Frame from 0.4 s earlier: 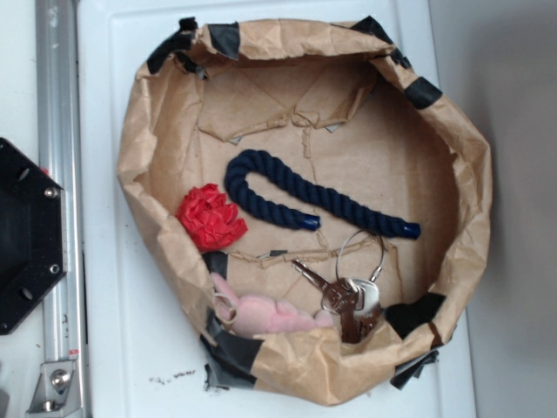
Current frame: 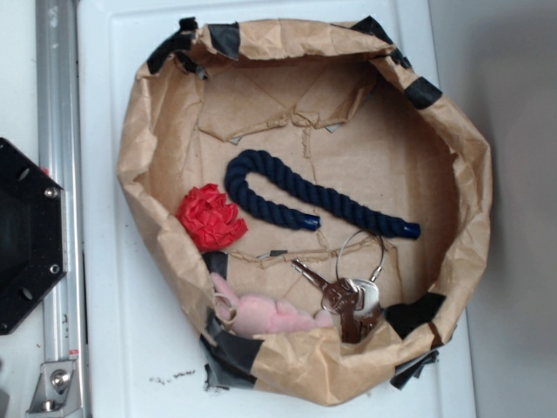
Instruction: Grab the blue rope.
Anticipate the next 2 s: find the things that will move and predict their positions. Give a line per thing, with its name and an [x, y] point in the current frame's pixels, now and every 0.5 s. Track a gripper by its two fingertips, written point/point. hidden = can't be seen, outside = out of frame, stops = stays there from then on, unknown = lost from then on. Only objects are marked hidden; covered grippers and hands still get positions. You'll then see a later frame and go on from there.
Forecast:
black robot gripper: outside [272, 237]/[282, 131] [322, 235]/[335, 122] [346, 244]/[359, 140] [351, 246]/[362, 167]

